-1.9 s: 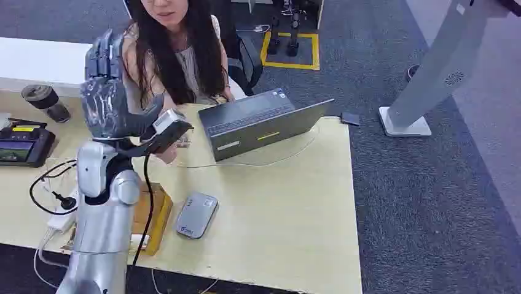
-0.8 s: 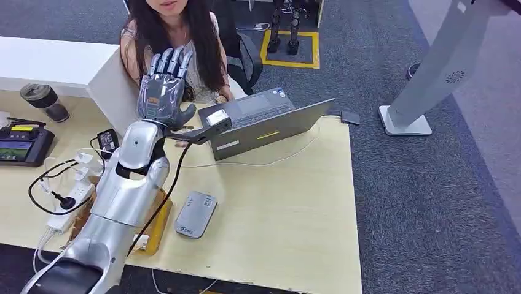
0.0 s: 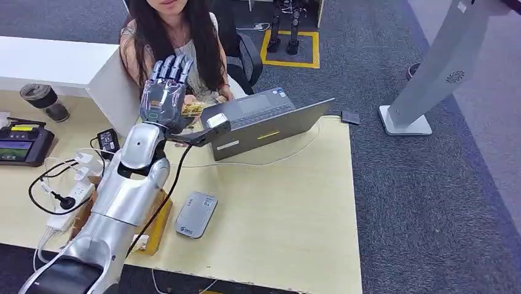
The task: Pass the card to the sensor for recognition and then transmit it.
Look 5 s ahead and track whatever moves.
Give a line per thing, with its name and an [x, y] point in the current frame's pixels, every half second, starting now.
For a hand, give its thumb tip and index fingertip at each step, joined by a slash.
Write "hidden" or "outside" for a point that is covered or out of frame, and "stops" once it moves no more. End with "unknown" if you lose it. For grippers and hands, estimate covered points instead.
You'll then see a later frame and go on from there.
yellow cardboard box: [121, 217] [121, 217] [121, 217] [121, 217] [121, 217] [121, 217] [121, 217] [121, 217] [121, 217] [120, 218] [110, 222]
pale pink picture card: [80, 242] [80, 242] [80, 242] [80, 242] [80, 242] [80, 242] [80, 242] [80, 242] [80, 242] [80, 243] [68, 247]
robot hand: [193, 115]/[190, 61] [198, 113]/[195, 89] [200, 109]/[199, 97] [208, 119]/[208, 107] [217, 128]/[216, 117] [222, 135]/[221, 124] [226, 152]/[227, 142] [231, 177]/[233, 167] [229, 194]/[231, 185] [204, 205]/[206, 196] [174, 220]/[173, 211]
human hand on the left: [193, 99]/[190, 115] [201, 102]/[204, 108] [202, 111]/[201, 123] [206, 120]/[211, 132] [211, 128]/[221, 142] [211, 131]/[222, 143] [210, 129]/[220, 141] [209, 128]/[220, 139] [208, 128]/[226, 138] [209, 132]/[237, 140] [209, 137]/[236, 143]
human hand on the right: [222, 95]/[226, 102] [222, 95]/[226, 102] [222, 95]/[226, 102] [222, 95]/[226, 102] [222, 95]/[226, 102] [222, 95]/[226, 102] [222, 95]/[226, 102] [222, 95]/[226, 102] [222, 95]/[226, 102] [225, 96]/[229, 103] [235, 98]/[234, 103]

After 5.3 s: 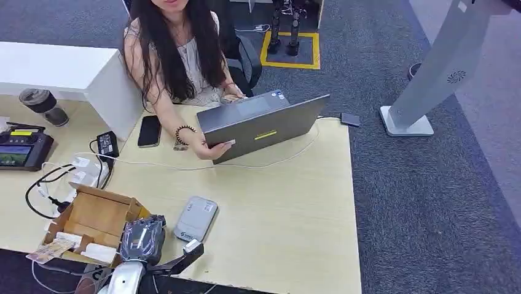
gray laptop: [260, 126] [261, 123] [262, 114] [262, 114] [263, 115] [264, 115] [259, 107] [255, 101] [260, 109] [262, 118] [262, 120]
stack of cards: [231, 99] [257, 84] [265, 80] [265, 80] [265, 81] [265, 82] hidden hidden [265, 82] stops
robot hand: [163, 227]/[162, 218] [163, 225]/[162, 217] [167, 214]/[165, 206] [175, 203]/[174, 194] [188, 207]/[187, 198] [201, 212]/[201, 203] [203, 206]/[204, 197] [184, 158]/[183, 149] [168, 118]/[167, 108] [162, 110]/[161, 100] [160, 115]/[158, 93]
human hand on the left: [204, 138]/[232, 144] [207, 132]/[229, 137] [218, 117]/[224, 122] [219, 122]/[225, 125] [215, 122]/[228, 127] [207, 120]/[233, 125] [206, 99]/[225, 104] [204, 88]/[217, 93] [205, 106]/[218, 112] [191, 103]/[202, 128] [172, 98]/[181, 126]
human hand on the right: [243, 97]/[236, 102] [268, 81]/[264, 88] [276, 76]/[274, 84] [276, 77]/[274, 84] [275, 77]/[273, 84] [274, 78]/[273, 84] outside outside [275, 80]/[273, 85] stops

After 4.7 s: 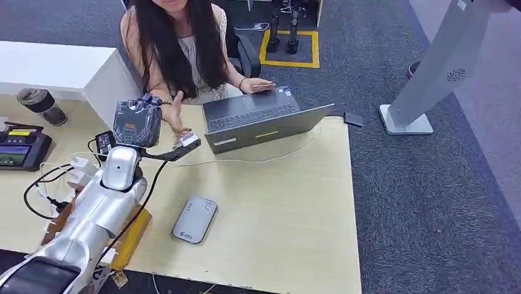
yellow picture card: hidden hidden [174, 140] [173, 139] [173, 139] [174, 139] [174, 139] [174, 139] [175, 140] [153, 127] hidden
yellow cardboard box: [97, 227] [97, 227] [97, 227] [94, 228] [94, 228] [97, 226] [99, 225] [127, 195] [135, 184] stops
pale pink picture card: [50, 251] [50, 251] [50, 251] [47, 253] [46, 253] [48, 250] [51, 248] hidden [101, 236] [101, 236] hidden
robot hand: [160, 110]/[159, 100] [161, 118]/[158, 88] [164, 126]/[159, 86] [164, 177]/[159, 137] [157, 221]/[152, 182] [148, 242]/[142, 203] [139, 263]/[131, 223] [138, 267]/[130, 227] [131, 257]/[119, 216] [132, 247]/[120, 204] [134, 247]/[125, 204]
human hand on the left: [181, 93]/[190, 130] [167, 102]/[175, 124] [163, 122]/[171, 130] [195, 118]/[195, 131] [194, 126]/[187, 141] [157, 154]/[149, 165] [120, 182]/[112, 188] [140, 158]/[136, 166] [170, 133]/[162, 147] [152, 122]/[150, 130] [145, 195]/[129, 198]

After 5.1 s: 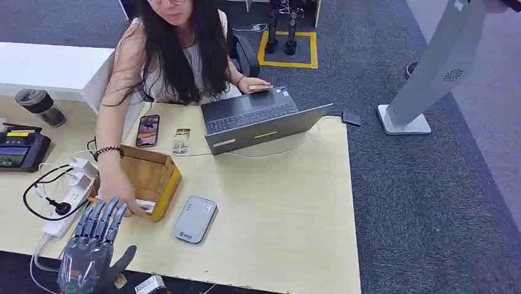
stack of cards: [260, 87] [260, 87] [260, 87] [257, 83] [217, 91] hidden hidden hidden hidden hidden hidden
robot hand: [134, 247]/[125, 205] [129, 238]/[121, 197] [127, 236]/[121, 194] [127, 235]/[120, 193] [127, 233]/[121, 191] [130, 230]/[124, 190] [136, 226]/[131, 185] [142, 220]/[139, 179] [143, 220]/[138, 179] stops
human hand on the left: [145, 214]/[125, 215] [136, 212]/[123, 214] [113, 159]/[109, 169] [185, 93]/[185, 103] [197, 91]/[199, 100] [210, 95]/[214, 100] [217, 95]/[221, 99] stops
human hand on the right: [269, 84]/[268, 89] [269, 84]/[268, 89] [269, 84]/[268, 89] [267, 81]/[266, 87] [231, 89]/[239, 95] [219, 92]/[224, 99] [217, 93]/[220, 99] stops

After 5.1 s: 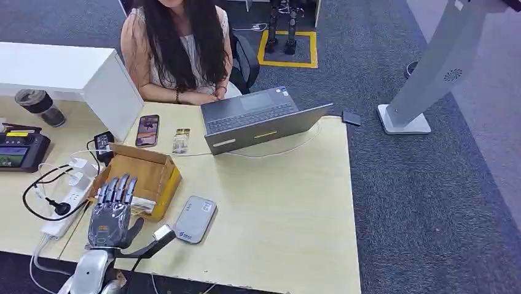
yellow picture card: [131, 210] [131, 210] [131, 210] [131, 210] [132, 208] [137, 201] [140, 195] [141, 193] [141, 189] [155, 141] [160, 134]
robot hand: [142, 218]/[134, 179] [142, 218]/[135, 178] [142, 216]/[134, 176] [142, 215]/[133, 174] [142, 212]/[133, 176] [138, 200]/[134, 186] [136, 194]/[135, 185] [137, 193]/[135, 184] [136, 188]/[134, 180] [149, 141]/[147, 132] [152, 128]/[152, 119]
human hand on the left: [214, 97]/[218, 101] [214, 97]/[218, 101] [214, 97]/[218, 101] [214, 97]/[218, 101] [213, 97]/[217, 101] [213, 97]/[217, 101] [213, 97]/[217, 101] [212, 95]/[218, 100] [195, 78]/[209, 84] [158, 94]/[176, 114] [151, 110]/[167, 133]

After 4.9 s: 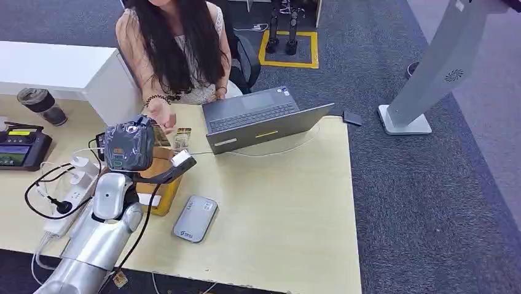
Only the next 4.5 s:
yellow picture card: [160, 134] [161, 132] [168, 106] [172, 117] [175, 128] [178, 137] stops
robot hand: [152, 129]/[151, 120] [153, 123]/[152, 113] [151, 98]/[136, 54] [139, 139]/[113, 99] [126, 181]/[89, 145] [106, 218]/[63, 188] [58, 241]/[24, 220] [28, 255]/[0, 240] [28, 256]/[0, 240] outside
human hand on the left: [150, 106]/[167, 132] [158, 125]/[165, 139] [171, 102]/[169, 109] [185, 77]/[188, 81] [199, 51]/[207, 54] [208, 28]/[219, 28] [197, 13]/[206, 11] [195, 37]/[201, 36] [202, 90]/[206, 95] [202, 98]/[205, 102]
human hand on the right: [217, 94]/[220, 101] [217, 94]/[220, 101] [217, 94]/[220, 101] [215, 94]/[219, 101] [214, 95]/[217, 101] [213, 95]/[217, 101] [214, 96]/[217, 101] [213, 94]/[215, 101] [210, 93]/[211, 100] [205, 97]/[208, 102]

